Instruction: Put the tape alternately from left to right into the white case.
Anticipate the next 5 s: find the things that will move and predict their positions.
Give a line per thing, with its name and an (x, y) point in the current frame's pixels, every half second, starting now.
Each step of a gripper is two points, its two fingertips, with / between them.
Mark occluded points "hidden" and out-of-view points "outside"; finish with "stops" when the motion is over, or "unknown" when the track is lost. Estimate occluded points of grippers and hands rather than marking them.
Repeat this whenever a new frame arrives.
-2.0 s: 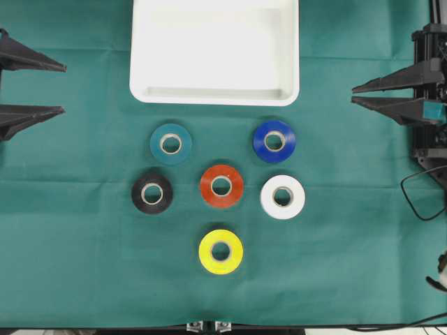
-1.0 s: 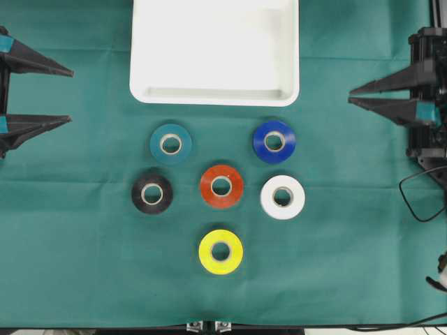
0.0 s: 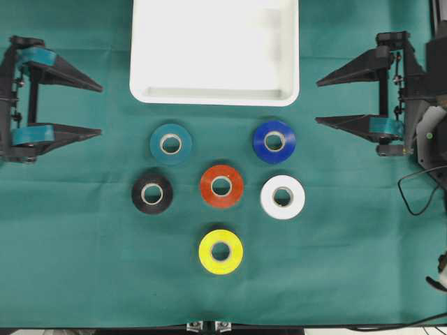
robot's left gripper: (102, 85)/(98, 136) (118, 97)/(118, 144) (122, 99)/(122, 145) (122, 99)/(122, 145) (122, 99)/(123, 145) (122, 99)/(123, 145) (121, 100)/(122, 146) stops
robot's right gripper: (321, 124)/(322, 80) (304, 131)/(307, 91) (295, 134)/(299, 95) (297, 165)/(298, 126) (297, 186)/(297, 149) (287, 191)/(291, 156) (285, 197)/(296, 165) (280, 195)/(291, 163) (278, 194)/(290, 163) (279, 186)/(284, 174) (279, 188)/(283, 176)

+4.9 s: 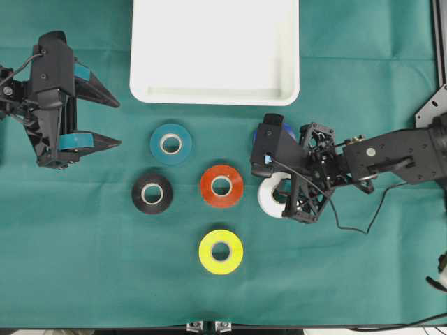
white tape roll: (280, 195) (293, 190) (282, 136) (271, 83) (262, 40) (258, 25) (257, 28) stops
robot's left gripper: (118, 101)/(119, 146) (118, 101)/(119, 146) (117, 101)/(118, 146) (117, 101)/(118, 146) (117, 102)/(118, 146) (117, 102)/(118, 147) (117, 102)/(118, 147) (117, 102)/(118, 147) (117, 105)/(119, 150) (117, 106)/(118, 150) (117, 112)/(118, 156)
robot's right gripper: (279, 187)/(283, 175) (293, 181)/(298, 168) (286, 157)/(291, 144) (270, 75)/(277, 63) (256, 24)/(264, 13) (260, 18)/(268, 7) (259, 18)/(269, 5) (257, 23)/outside (246, 61)/(263, 28) (247, 127)/(254, 89) (249, 135)/(255, 97)

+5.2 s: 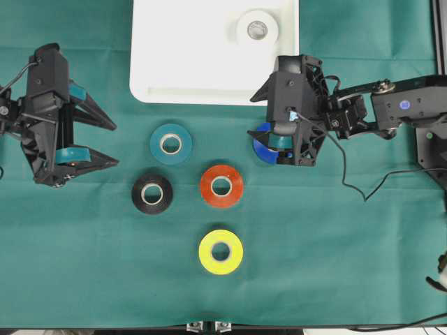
teal tape roll: (170, 144) (170, 144) (170, 144) (170, 144) (170, 144) (170, 144) (170, 144) (173, 144) (174, 144) (173, 146) (171, 122)
robot's left gripper: (115, 123)/(117, 165) (127, 133)/(134, 171) (129, 141)/(155, 166) (146, 134)/(176, 154) (143, 128)/(175, 148) (146, 125)/(178, 144) (147, 127)/(172, 142) (163, 134)/(166, 135) (161, 134)/(164, 136) (161, 138)/(164, 140) (153, 134)/(156, 136)
robot's right gripper: (249, 136)/(255, 98) (249, 137)/(255, 99) (250, 137)/(256, 99) (259, 140)/(265, 103) (260, 151)/(262, 114) (263, 152)/(265, 115) (267, 153)/(268, 116) (267, 152)/(268, 116) (266, 153)/(268, 116) (264, 152)/(266, 115) (263, 152)/(264, 115)

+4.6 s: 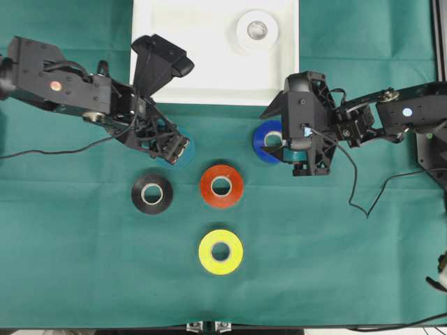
teal tape roll: (173, 147) (170, 116) (167, 86) (164, 55) (167, 64) (170, 70) stops
robot's left gripper: (161, 138)/(164, 139) (153, 133)/(155, 135) (151, 80)/(154, 82) (152, 45)/(155, 47) (155, 52)/(158, 55) (148, 44)/(172, 72) (147, 46)/(170, 73) (142, 63)/(162, 94) (157, 82)/(164, 120) (147, 83)/(152, 123) (146, 89)/(150, 129)
robot's right gripper: (263, 152)/(265, 115) (263, 152)/(264, 115) (261, 151)/(263, 115) (261, 151)/(263, 115) (261, 152)/(263, 115) (261, 152)/(263, 115) (261, 152)/(263, 115) (261, 151)/(263, 115) (261, 152)/(262, 115) (266, 162)/(264, 124) (264, 190)/(258, 151)

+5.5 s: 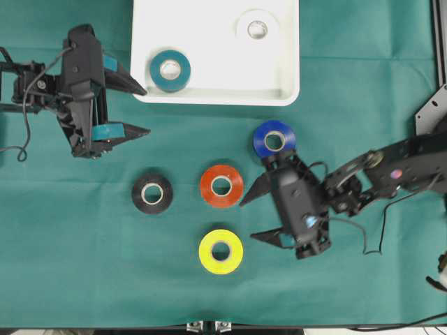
yellow tape roll: (221, 251) (221, 251) (221, 251) (221, 251) (221, 250) (221, 247) (221, 243) (221, 215) (218, 171) (218, 93) (217, 73)
robot's left gripper: (145, 92)/(148, 133) (152, 109)/(153, 150) (152, 110)/(153, 150) (152, 110)/(153, 150) (152, 110)/(152, 150) (150, 110)/(151, 150) (149, 110)/(150, 151) (149, 111)/(150, 151) (147, 112)/(147, 152) (146, 115)/(146, 155) (146, 116)/(146, 155)
robot's right gripper: (255, 240)/(244, 201) (235, 245)/(226, 207) (220, 250)/(213, 213) (219, 250)/(214, 213) (215, 246)/(212, 210) (214, 236)/(213, 221) (214, 237)/(213, 223) (223, 233)/(222, 218) (215, 162)/(216, 147) (216, 82)/(220, 68) (218, 59)/(222, 47)

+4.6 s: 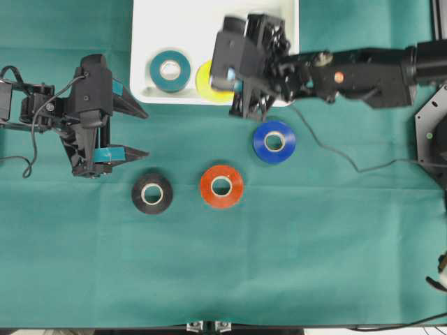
yellow tape roll: (219, 80) (217, 71) stops
robot's left gripper: (146, 115)/(146, 155) (146, 116)/(146, 155) (146, 116)/(146, 155) (146, 116)/(146, 155) (146, 116)/(146, 155) (146, 116)/(146, 156) (146, 121)/(145, 161) (143, 129)/(141, 169) (140, 147)/(139, 186) (141, 160)/(142, 196) (147, 163)/(150, 199)
robot's right gripper: (217, 71)/(221, 58) (217, 62)/(221, 49) (218, 63)/(222, 51) (213, 74)/(225, 41) (211, 83)/(220, 50) (220, 143)/(222, 107) (230, 178)/(227, 142) (241, 184)/(237, 148) stops

